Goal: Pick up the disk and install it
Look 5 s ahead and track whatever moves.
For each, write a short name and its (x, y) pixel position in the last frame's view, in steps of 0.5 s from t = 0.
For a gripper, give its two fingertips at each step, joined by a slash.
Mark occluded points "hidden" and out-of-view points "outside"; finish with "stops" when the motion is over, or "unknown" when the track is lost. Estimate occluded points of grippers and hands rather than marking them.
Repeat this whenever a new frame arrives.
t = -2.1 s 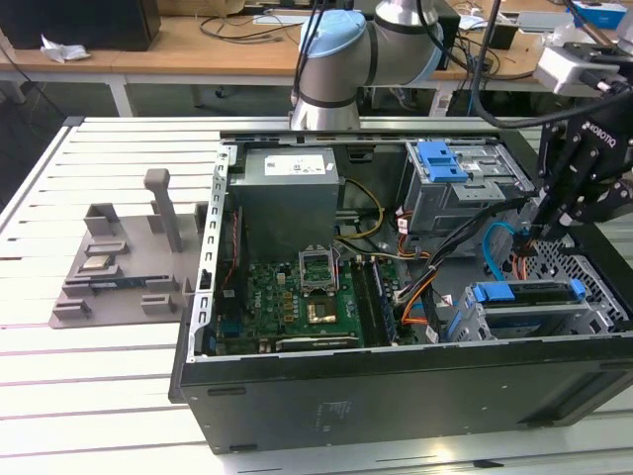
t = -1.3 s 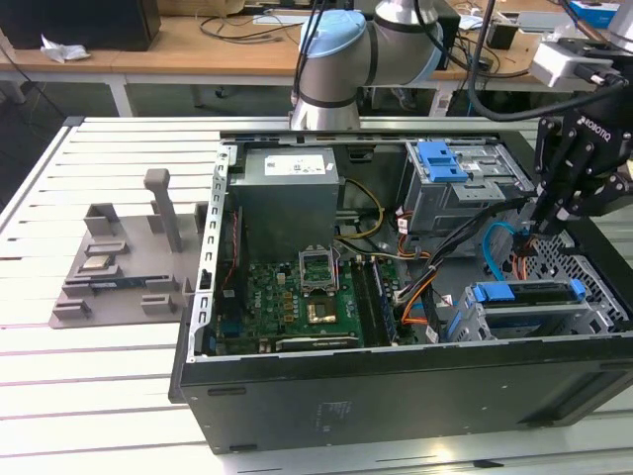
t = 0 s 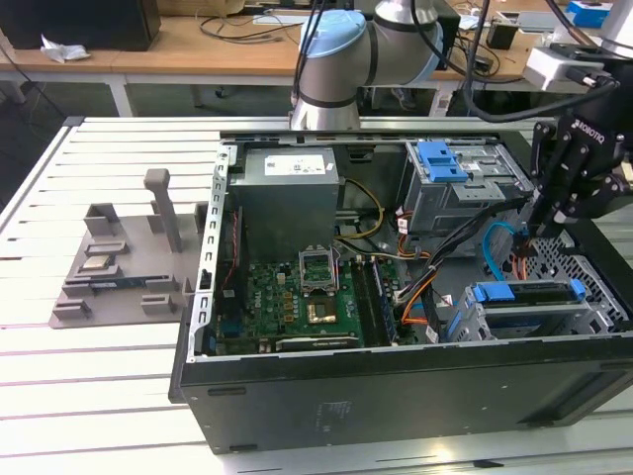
black Robotiq gripper: (525, 234)/(534, 238) (525, 233)/(533, 238) (525, 233)/(533, 238) (525, 236)/(532, 241) (527, 243)/(534, 248) (529, 250)/(536, 256) (532, 258)/(538, 264) (535, 266)/(541, 272) (538, 274)/(544, 280) (540, 280)/(546, 286) (539, 279)/(545, 285)

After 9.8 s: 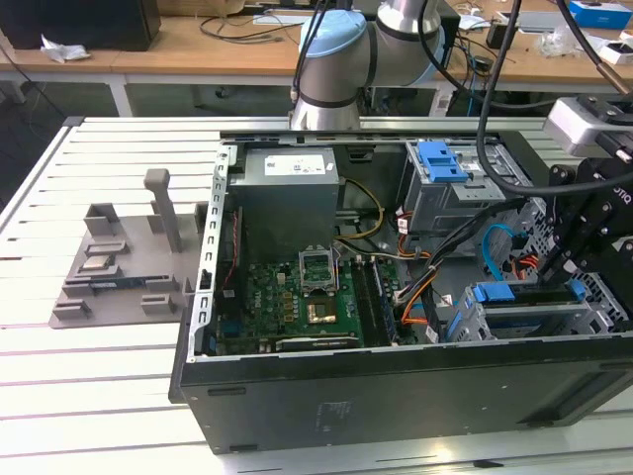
black Robotiq gripper: (537, 277)/(543, 283) (538, 278)/(544, 284) (538, 278)/(544, 284) (538, 278)/(544, 284) (538, 278)/(544, 284) (536, 280)/(542, 286) (536, 280)/(542, 286) (538, 275)/(545, 285) (541, 266)/(551, 284) (561, 233)/(572, 245) (561, 232)/(572, 245)

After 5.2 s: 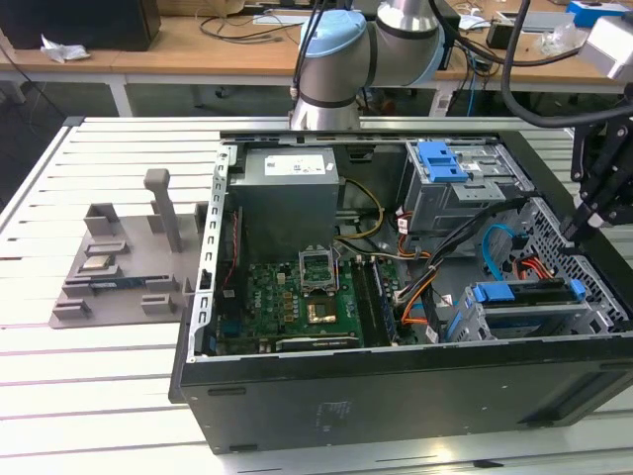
blue SATA data cable: (496, 244) (496, 244) (496, 244) (496, 244) (496, 244) (496, 244) (496, 244) (496, 244) (498, 247) (501, 251) (504, 254)
black Robotiq gripper: (562, 232)/(573, 244) (557, 226)/(575, 249) (550, 223)/(570, 252) (537, 225)/(555, 253) (524, 226)/(541, 254) (512, 228)/(526, 256) (507, 232)/(518, 255) (507, 237)/(516, 253) (510, 245)/(517, 257) (515, 255)/(522, 266) (520, 265)/(526, 274)

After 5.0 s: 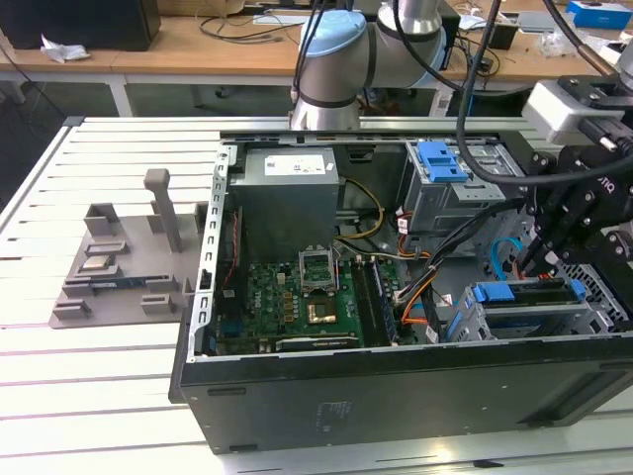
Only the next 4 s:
black Robotiq gripper: (520, 265)/(526, 274) (521, 268)/(526, 278) (521, 271)/(527, 281) (521, 275)/(527, 284) (521, 276)/(527, 288) (518, 273)/(529, 292) (530, 258)/(540, 269) (538, 242)/(548, 251) (543, 225)/(554, 236)

